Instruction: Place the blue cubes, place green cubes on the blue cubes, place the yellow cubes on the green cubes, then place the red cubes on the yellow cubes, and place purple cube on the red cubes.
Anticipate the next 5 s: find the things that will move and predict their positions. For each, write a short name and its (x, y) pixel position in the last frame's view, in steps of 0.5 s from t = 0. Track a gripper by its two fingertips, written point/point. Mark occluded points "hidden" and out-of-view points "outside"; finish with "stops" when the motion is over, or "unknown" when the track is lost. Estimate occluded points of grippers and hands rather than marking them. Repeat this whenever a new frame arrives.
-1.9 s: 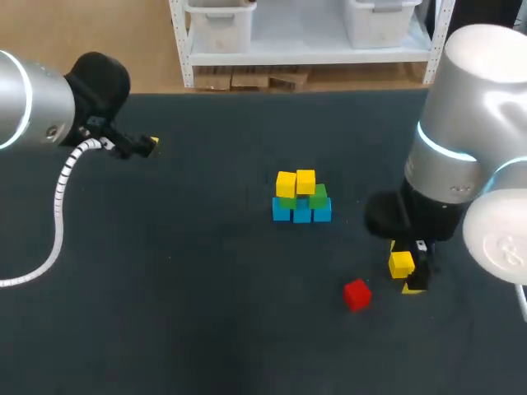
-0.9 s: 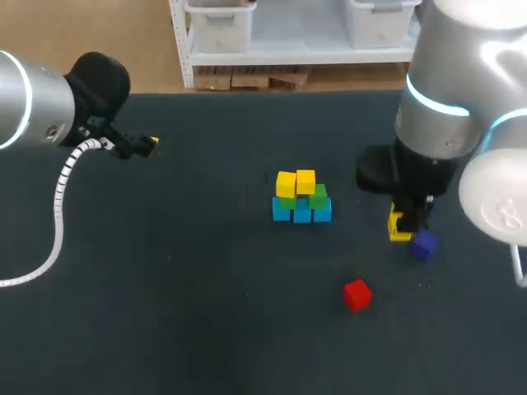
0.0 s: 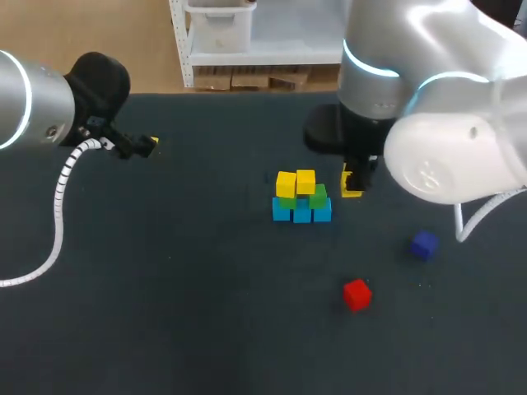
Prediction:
yellow cube: (352, 184) (342, 183) (332, 182) (324, 181) (323, 183) (323, 185) (323, 187) (323, 186) stops
robot's right gripper: (351, 190)/(349, 176) (338, 183)/(336, 168) (328, 183)/(326, 169) (324, 188)/(321, 173) (323, 190)/(320, 176) (323, 191)/(321, 177) (323, 195)/(319, 174) (323, 191)/(320, 174) (321, 188)/(319, 174) (321, 190)/(318, 169) (326, 186)/(325, 146)

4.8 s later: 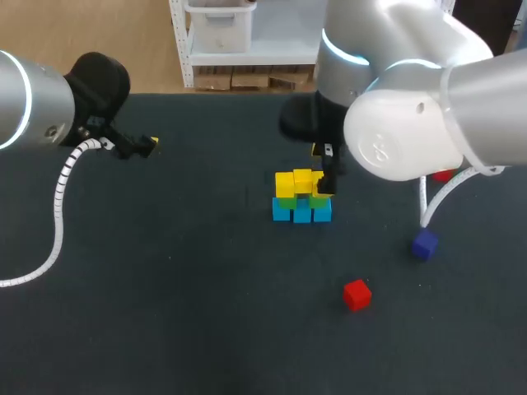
red cube: (441, 170) (441, 170) (441, 170) (441, 170) (441, 170) (441, 170) (441, 170) (441, 172) (441, 175) (438, 162) (422, 141)
robot's right gripper: (321, 195)/(318, 157) (352, 172)/(357, 132) (413, 174)/(417, 131) (436, 185)/(439, 144) (446, 183)/(443, 145) (447, 185)/(445, 148) (444, 187)/(442, 151) (444, 188)/(444, 154) (446, 179)/(446, 167) (447, 171)/(447, 159) (427, 139)/(427, 126)

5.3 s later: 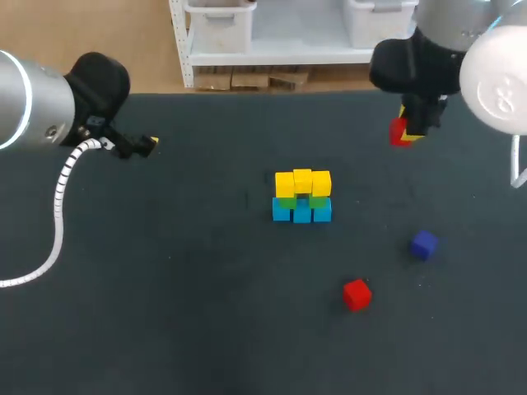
red cube: (402, 132) (394, 134) (389, 134) (379, 137) (362, 141) (344, 145) (329, 153) (314, 161) (305, 165) (301, 167) (296, 168)
robot's right gripper: (408, 137)/(406, 122) (395, 138)/(392, 123) (395, 138)/(392, 122) (387, 141)/(384, 127) (366, 145)/(362, 132) (348, 148)/(343, 136) (332, 156)/(330, 144) (321, 165)/(319, 152) (309, 171)/(307, 159) (302, 170)/(300, 158) (298, 172)/(295, 160)

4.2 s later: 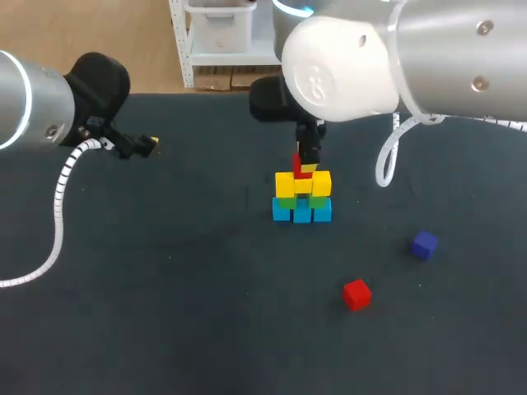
red cube: (303, 165) (299, 167) (295, 169) stops
robot's right gripper: (308, 170)/(305, 157) (301, 171)/(298, 159) (298, 172)/(295, 160) (298, 173)/(295, 161) (298, 173)/(295, 161) (298, 172)/(295, 160) (300, 172)/(297, 160) (300, 172)/(297, 160) (299, 174)/(295, 159) (300, 182)/(292, 148) (320, 168)/(314, 131)

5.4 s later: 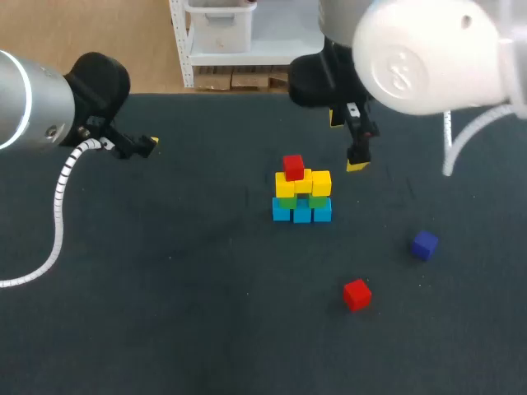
red cube: (357, 295) (357, 295) (357, 295) (357, 295) (357, 295) (357, 295) (358, 297) (360, 300) (390, 263) (394, 209) (356, 181)
robot's right gripper: (352, 166)/(338, 125) (369, 203)/(345, 158) (373, 249)/(344, 203) (370, 277)/(341, 236) (368, 299)/(339, 260) (369, 316)/(343, 274) (370, 315)/(354, 288) (365, 307)/(356, 292) (395, 271)/(386, 255) (400, 217)/(393, 200) (361, 188)/(357, 172)

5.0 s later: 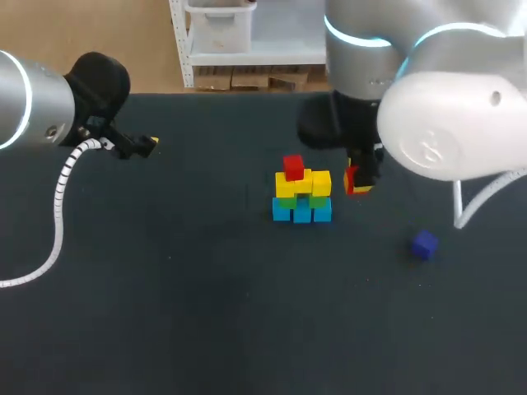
red cube: (356, 181) (345, 166) (325, 160) (318, 159) (314, 163) (311, 165) stops
robot's right gripper: (361, 188)/(357, 172) (348, 174)/(345, 159) (329, 166)/(325, 153) (321, 166)/(317, 153) (317, 169)/(314, 157) (315, 172)/(313, 160) (316, 173)/(314, 161) (315, 175)/(312, 160) (317, 182)/(311, 148) (353, 172)/(342, 134) (390, 203)/(369, 159)

